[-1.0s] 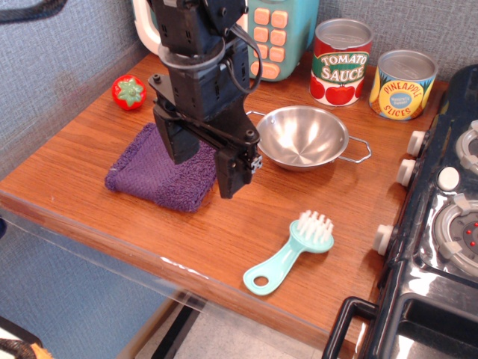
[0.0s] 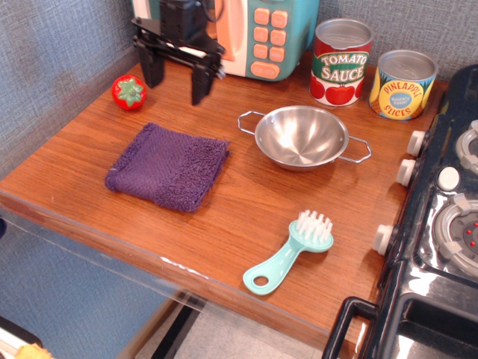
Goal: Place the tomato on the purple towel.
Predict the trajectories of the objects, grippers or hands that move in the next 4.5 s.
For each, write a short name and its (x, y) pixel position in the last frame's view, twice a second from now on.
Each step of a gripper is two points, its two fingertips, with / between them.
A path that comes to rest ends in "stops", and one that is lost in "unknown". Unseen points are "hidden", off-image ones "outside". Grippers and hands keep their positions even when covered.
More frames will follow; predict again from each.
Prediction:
red toy tomato: (129, 93) (129, 93) (129, 93) (131, 93) (134, 94) (136, 72) (145, 114) (151, 136) (161, 150) (163, 150)
black robot gripper: (154, 85)/(198, 102) (115, 51)/(158, 62) (98, 61)/(139, 68) (107, 83)/(145, 91) (116, 105)/(151, 114) (119, 85)/(156, 93) (125, 126)/(164, 140) (123, 136)/(163, 153) (110, 96)/(157, 120) (102, 93)/(150, 117)

